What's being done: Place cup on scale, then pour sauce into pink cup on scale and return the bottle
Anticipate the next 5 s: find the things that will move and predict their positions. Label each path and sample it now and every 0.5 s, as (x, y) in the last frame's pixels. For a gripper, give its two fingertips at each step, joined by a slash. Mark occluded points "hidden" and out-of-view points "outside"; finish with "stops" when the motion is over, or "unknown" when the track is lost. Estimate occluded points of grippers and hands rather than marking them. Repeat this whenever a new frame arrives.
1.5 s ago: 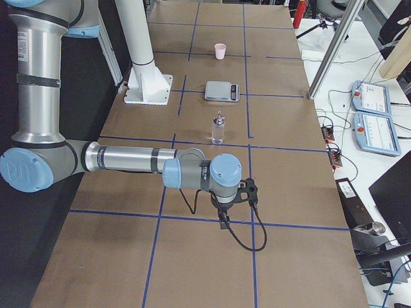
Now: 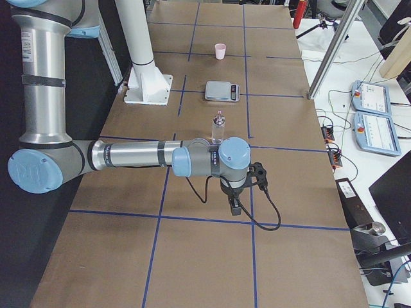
pink cup: (220, 51) (220, 51) (220, 51) (220, 51) (220, 51) (220, 51) (221, 56) (222, 60) (222, 65) (221, 74) (219, 83)
robot's left gripper: (244, 4)/(241, 5) (241, 12)/(238, 15) (230, 28)/(230, 32) (224, 38)/(225, 43) (221, 42)/(222, 48) (219, 45)/(220, 49) (220, 46)/(220, 46) (226, 41)/(226, 42) (221, 59)/(221, 60) (217, 76)/(217, 76) (216, 79)/(217, 79)
robot's right gripper: (228, 188)/(234, 210) (229, 187)/(234, 209) (229, 186)/(234, 208) (229, 186)/(234, 208) (229, 185)/(234, 207) (229, 184)/(234, 206) (229, 181)/(234, 203) (230, 179)/(235, 201) stops

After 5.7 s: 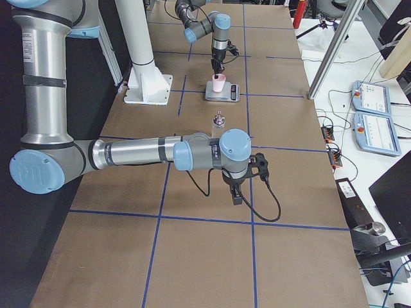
robot's left gripper: (216, 79)/(217, 79) (216, 78)/(216, 79) (215, 76)/(218, 79) (214, 69)/(219, 76) (218, 60)/(223, 66) (228, 47)/(233, 52) (236, 30)/(238, 35) (242, 10)/(240, 16) outside/(243, 1) outside/(240, 1) outside/(240, 1)
robot's right gripper: (231, 177)/(236, 199) (231, 177)/(236, 199) (231, 177)/(235, 200) (232, 174)/(237, 196) (221, 149)/(224, 170) (207, 120)/(205, 139) (202, 105)/(198, 121) (202, 103)/(198, 117) (204, 103)/(201, 116) (207, 111)/(206, 124) (211, 121)/(210, 133)

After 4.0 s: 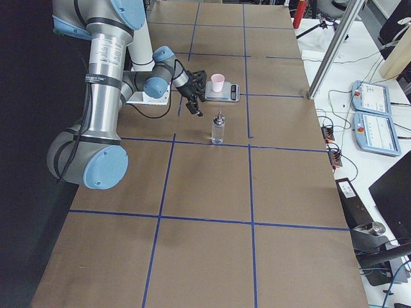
robot's right gripper: (204, 103)/(202, 116) (207, 112)/(206, 125) (212, 121)/(210, 133) (214, 125)/(213, 138) (213, 124)/(212, 137) (213, 125)/(213, 137) (214, 126)/(213, 138) (215, 126)/(215, 138) (217, 127)/(217, 139) (220, 126)/(219, 137) (221, 126)/(221, 137)

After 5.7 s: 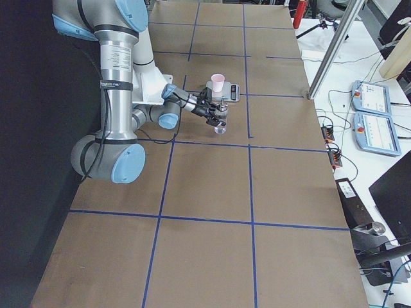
clear glass sauce bottle with metal spout: (221, 118) (225, 106) (229, 94) (230, 87) (229, 85) (228, 83) (229, 86) (229, 85) (229, 84) stops
robot's right gripper: (225, 116)/(225, 125) (227, 102)/(230, 109) (231, 93)/(235, 97) (234, 89)/(239, 91) (230, 88)/(235, 86) (231, 89)/(235, 85) (232, 91)/(235, 85) (232, 91)/(235, 82) (232, 90)/(235, 80) (233, 89)/(235, 78) (233, 88)/(235, 76)

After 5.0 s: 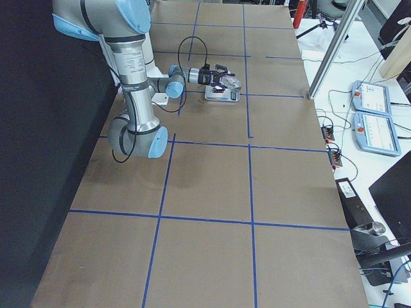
clear glass sauce bottle with metal spout: (230, 81) (228, 85) (226, 85) (224, 80) (226, 86) (230, 93) (231, 103) (231, 112) (231, 119) (231, 125) (230, 128)
robot's right gripper: (233, 88)/(235, 76) (232, 88)/(234, 78) (230, 89)/(232, 82) (227, 84)/(230, 81) (230, 86)/(233, 88) (233, 94)/(236, 99) (233, 106)/(234, 113) (235, 109)/(235, 118) (235, 120)/(234, 129) (235, 125)/(234, 134) (234, 128)/(234, 137)

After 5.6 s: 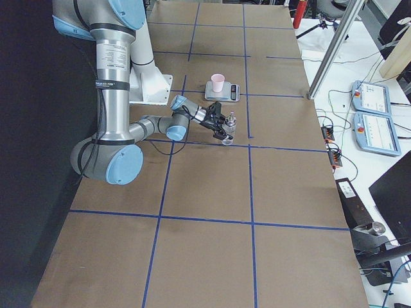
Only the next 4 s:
robot's right gripper: (233, 129)/(232, 138) (232, 130)/(232, 139) (232, 132)/(231, 141) (231, 131)/(230, 141) (230, 128)/(229, 141) (225, 127)/(224, 139) (216, 127)/(214, 139) (203, 127)/(203, 138) (201, 131)/(205, 143)

